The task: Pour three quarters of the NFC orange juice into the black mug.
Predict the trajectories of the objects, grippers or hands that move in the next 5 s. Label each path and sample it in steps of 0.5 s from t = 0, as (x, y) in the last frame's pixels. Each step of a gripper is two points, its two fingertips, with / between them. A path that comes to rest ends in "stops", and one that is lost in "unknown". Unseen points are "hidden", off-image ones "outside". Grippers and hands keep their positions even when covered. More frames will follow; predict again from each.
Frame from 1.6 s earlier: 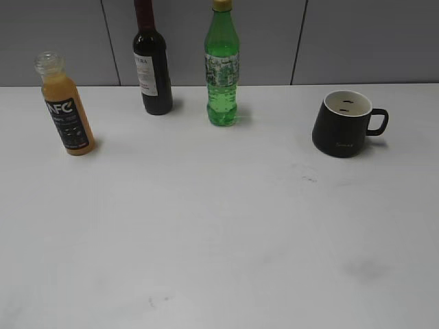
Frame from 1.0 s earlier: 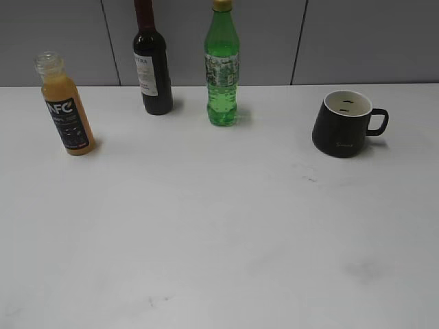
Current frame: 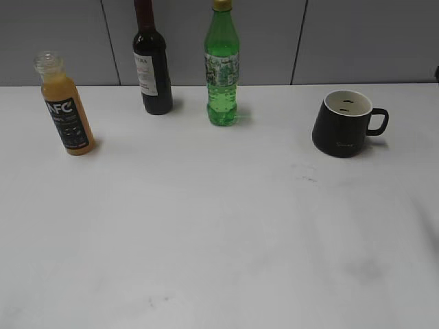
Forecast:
black mug: (345, 123) (345, 123) (345, 123) (345, 123) (345, 123) (345, 123) (344, 122) (343, 126) (318, 127) (273, 126) (212, 156)
robot's right gripper: outside (419, 120)/outside (414, 127)/outside (410, 125)/outside (399, 120)/(437, 122) (392, 120)/(428, 121) (385, 113)/(418, 113) (387, 113)/(389, 113) (381, 102)/(383, 102) (311, 97)/(313, 97) (255, 123)/(256, 123)

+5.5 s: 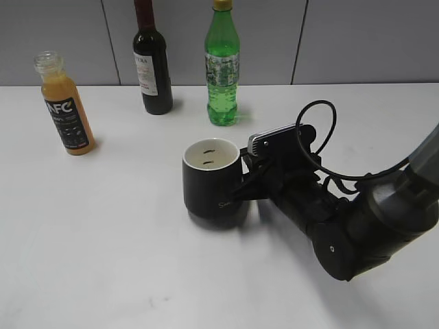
black mug: (214, 178) (214, 186) (214, 190) (211, 191) stops
robot's right gripper: (255, 147)/(257, 146) (251, 151)/(256, 150) (250, 163)/(264, 160) (245, 171)/(279, 163) (259, 181)/(294, 172) (296, 180)/(337, 168) (280, 239)/(315, 217) (330, 300)/(364, 269) (412, 266)/outside outside outside

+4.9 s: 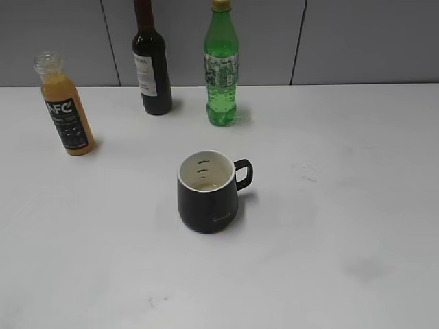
robot's left gripper: outside outside outside outside outside outside outside outside outside outside/(35, 103) (30, 113)/(69, 119)

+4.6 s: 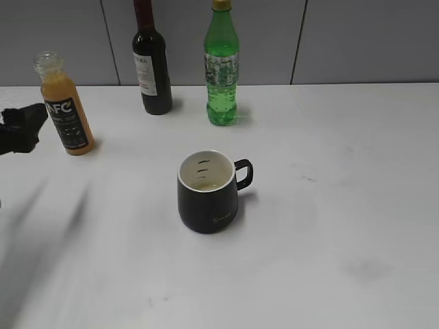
NFC orange juice bottle: (65, 106) (65, 106) (65, 106) (66, 104) (72, 101) (86, 93) (123, 86) (155, 102) (158, 111) (164, 115) (169, 117)
robot's left gripper: outside/(41, 111) (33, 112)/(71, 118) (55, 107)/(90, 113) (67, 104)/(99, 109) (77, 102)/(101, 107) (86, 91)/(110, 99) (141, 87)/(161, 103) (164, 108)/(180, 128) (165, 109)/(178, 135) (168, 106)/(177, 133) (171, 98)/(178, 127)

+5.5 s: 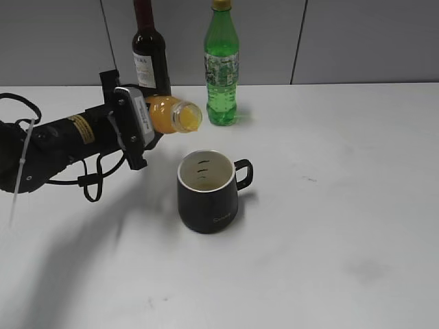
robot's left gripper: (165, 89)/(171, 118) (165, 86)/(170, 114) (165, 79)/(168, 106) (162, 75)/(165, 102) (162, 73)/(164, 99) (162, 72)/(163, 98) (162, 71)/(163, 97) (162, 71)/(163, 97) (163, 71)/(163, 96) (166, 73)/(165, 98) (166, 73)/(165, 97)

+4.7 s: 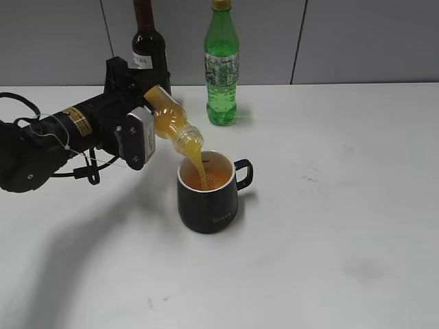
NFC orange juice bottle: (172, 120) (172, 121) (172, 121) (172, 121) (172, 121) (170, 119) (162, 106) (145, 92) (113, 82) (78, 77) (60, 80)
robot's left gripper: (166, 73)/(165, 98) (166, 73)/(165, 97) (166, 73)/(165, 97) (166, 73)/(165, 97) (167, 73)/(165, 97) (167, 73)/(164, 96) (162, 71)/(170, 99) (151, 89)/(170, 109) (136, 88)/(159, 96) (68, 77)/(94, 82) (73, 90)/(98, 95)

